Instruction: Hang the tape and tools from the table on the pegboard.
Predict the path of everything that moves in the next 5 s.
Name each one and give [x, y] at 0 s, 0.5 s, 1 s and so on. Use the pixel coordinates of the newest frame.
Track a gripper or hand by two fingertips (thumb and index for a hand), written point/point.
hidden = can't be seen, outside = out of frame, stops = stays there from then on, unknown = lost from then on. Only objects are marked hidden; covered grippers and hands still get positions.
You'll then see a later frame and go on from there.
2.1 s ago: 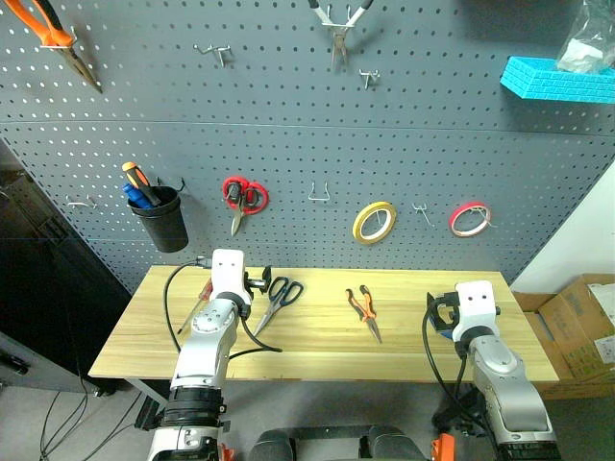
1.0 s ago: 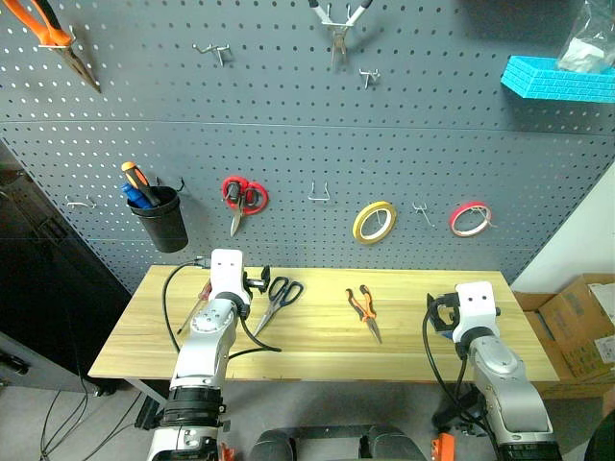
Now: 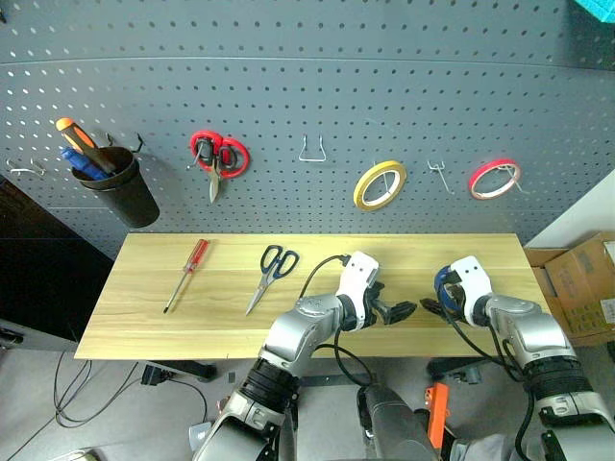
blue tape roll: [459, 285] [461, 277] [468, 277] [475, 261] [468, 228] [444, 204] [412, 213] [407, 204] [407, 206] [412, 200] [429, 186]
orange and black pliers: [366, 286] [366, 278] [367, 278] [365, 283] [362, 294] [358, 298] [358, 300] [357, 300] [357, 300] [358, 295] [365, 285]
blue-handled scissors: [271, 275] [268, 268] [270, 266] [269, 274] [268, 282] hidden hidden hidden hidden [270, 291] [271, 277]
red-handled screwdriver: [186, 275] [181, 268] [182, 266] [183, 276] [186, 290] [187, 298] [187, 300] [187, 301] [188, 301] [188, 293] [187, 277]
left gripper: [376, 284]/[416, 305] [383, 287]/[426, 310] [386, 284]/[427, 307] [383, 257]/[419, 278] [371, 218]/[406, 237] [358, 194]/[395, 207] [354, 196]/[390, 209] [352, 203]/[387, 215] [333, 237]/[366, 248] [305, 287]/[339, 297] [297, 304]/[332, 312]
right gripper: [421, 301]/[455, 282] [430, 295]/[463, 279] [452, 293]/[464, 286] [449, 277]/[459, 272] [434, 250]/[445, 242] [415, 227]/[425, 219] [390, 236]/[403, 225] [393, 235]/[420, 213] [383, 274]/[414, 249] [359, 283]/[387, 265] [348, 290]/[376, 273]

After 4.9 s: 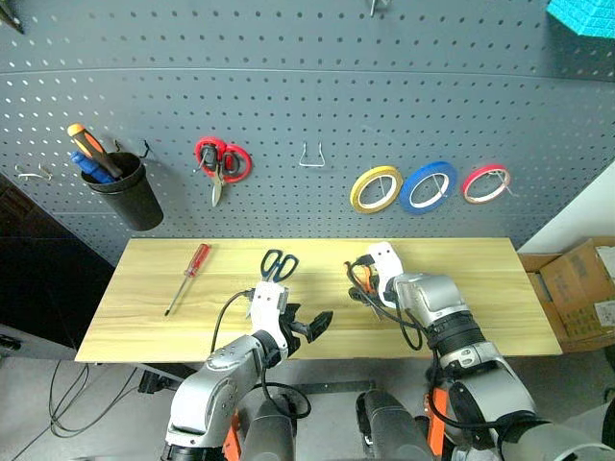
blue tape roll: [429, 187] [430, 180] [431, 180] [434, 190] [437, 202] [438, 210] [436, 212] [435, 214] [433, 211] [430, 204] [431, 188]
orange and black pliers: [365, 286] [364, 280] [364, 280] [341, 215] [312, 134] [306, 114] [324, 152] [311, 172] [306, 176] [301, 170] [291, 156]
blue-handled scissors: [271, 279] [269, 273] [268, 273] [274, 279] [281, 286] [283, 290] [283, 290] [284, 292] [282, 290] [279, 286] [272, 278]
red-handled screwdriver: [188, 279] [184, 273] [182, 274] [188, 278] [197, 284] [203, 282] [204, 282] [205, 284] [203, 285] [200, 283] [188, 277]
left gripper: [297, 304]/[332, 312] [297, 303]/[332, 311] [301, 299]/[336, 306] [293, 267]/[330, 275] [284, 228]/[323, 236] [282, 207]/[321, 212] [278, 209]/[318, 214] [277, 211]/[316, 217] [258, 234]/[296, 238] [248, 276]/[286, 275] [234, 291]/[272, 299]
right gripper: [349, 291]/[377, 274] [346, 285]/[374, 272] [358, 282]/[369, 277] [334, 222]/[347, 215] [302, 147]/[319, 138] [297, 131]/[313, 121] [316, 165]/[329, 158] [307, 194]/[340, 176] [327, 223]/[360, 197] [317, 286]/[336, 246] [310, 320]/[322, 274]

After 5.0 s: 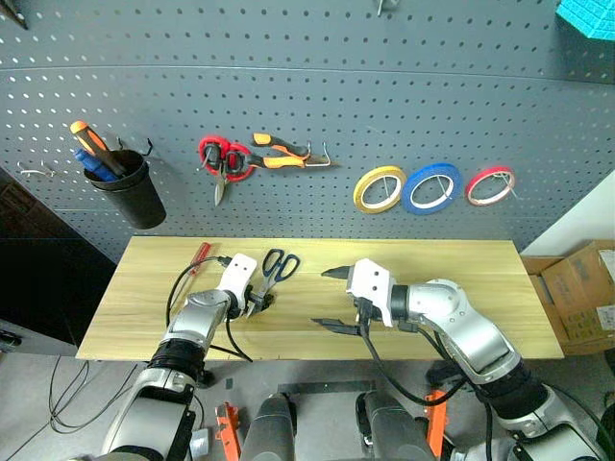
blue tape roll: [431, 188] [431, 187] [432, 186] [438, 192] [440, 201] [437, 208] stops
orange and black pliers: [291, 156] [289, 154] [287, 152] [297, 156] [304, 164] [307, 171] stops
blue-handled scissors: [272, 278] [271, 276] [268, 279] [244, 238] [227, 211] [217, 191] [223, 190] [233, 197] [240, 199] stops
red-handled screwdriver: [188, 277] [187, 276] [185, 275] [191, 274] [198, 277] [204, 282] [204, 282] hidden hidden hidden hidden
left gripper: [234, 291]/[272, 299] [253, 289]/[261, 292] [255, 296]/[262, 299] [234, 263]/[243, 265] [217, 241]/[229, 245] [209, 222]/[222, 224] [213, 220]/[227, 222] [225, 228]/[236, 230] [232, 230]/[243, 232] [234, 227]/[245, 230] [227, 219]/[250, 224]
right gripper: [310, 320]/[322, 274] [315, 317]/[325, 272] [315, 291]/[334, 252] [319, 257]/[342, 222] [319, 245]/[343, 211] [321, 238]/[346, 207] [323, 236]/[348, 206] [325, 241]/[352, 212] stops

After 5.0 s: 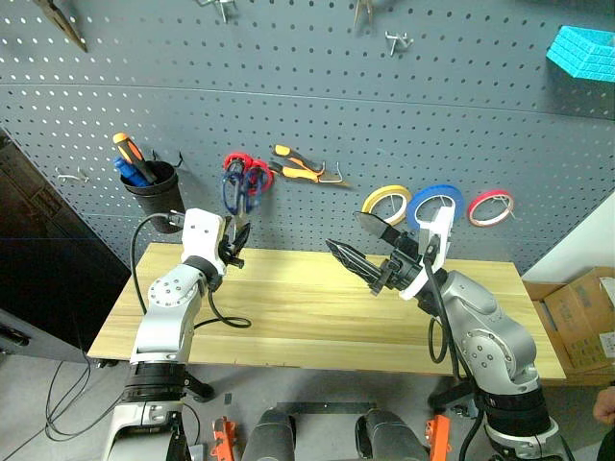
blue tape roll: [435, 208] [430, 206] [435, 191] [443, 172] [444, 159] [446, 155] [448, 152] [446, 151] [446, 151] [447, 164] [449, 191]
orange and black pliers: [306, 170] [301, 170] [293, 151] [285, 129] [274, 116] [271, 110] [270, 107] [267, 107] [266, 108] [279, 118] [303, 144]
blue-handled scissors: [241, 203] [241, 197] [226, 180] [209, 160] [196, 151] [190, 147] [186, 144] [185, 144] [186, 147] [202, 152] [237, 169]
red-handled screwdriver: hidden hidden [190, 275] [179, 263] [171, 259] [167, 256] [166, 255] [177, 259] [193, 271] [196, 249] [156, 150]
left gripper: [227, 219]/[250, 224] [215, 255]/[252, 257] [191, 258]/[229, 261] [177, 248]/[217, 252] [168, 241]/[209, 244] [161, 240]/[202, 245] [164, 240]/[201, 245] [179, 241]/[198, 245] [199, 254]/[211, 256] [196, 230]/[209, 233] [150, 129]/[163, 128]
right gripper: [326, 241]/[353, 212] [327, 255]/[357, 225] [316, 273]/[346, 244] [306, 270]/[339, 244] [308, 271]/[342, 248] [316, 269]/[350, 248] [321, 268]/[355, 248] [325, 267]/[360, 247] [331, 265]/[364, 246] [314, 247]/[345, 222] [289, 193]/[321, 170]
human hand: [603, 412]/[595, 418] [600, 410]/[590, 413] [602, 403]/[593, 406] [604, 396]/[596, 399] [604, 388]/[596, 391] [603, 386]/[595, 388] [604, 385]/[597, 388] [604, 383]/[597, 386] [605, 382]/[598, 385] [603, 391]/[594, 394] [603, 414]/[593, 417]

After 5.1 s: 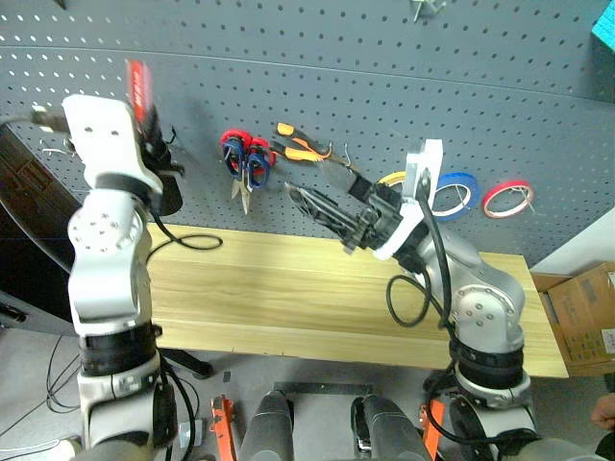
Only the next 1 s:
blue tape roll: [450, 197] [444, 208] [436, 208]
orange and black pliers: [307, 149] [313, 166] [308, 166]
blue-handled scissors: [244, 172] [248, 183] [244, 185]
red-handled screwdriver: [148, 130] [135, 86] [148, 145]
left gripper: [141, 109]/[154, 107] [126, 74]/[141, 70] [135, 126]/[151, 122]
right gripper: [284, 182]/[316, 159] [260, 142]/[296, 121] [273, 157]/[316, 138]

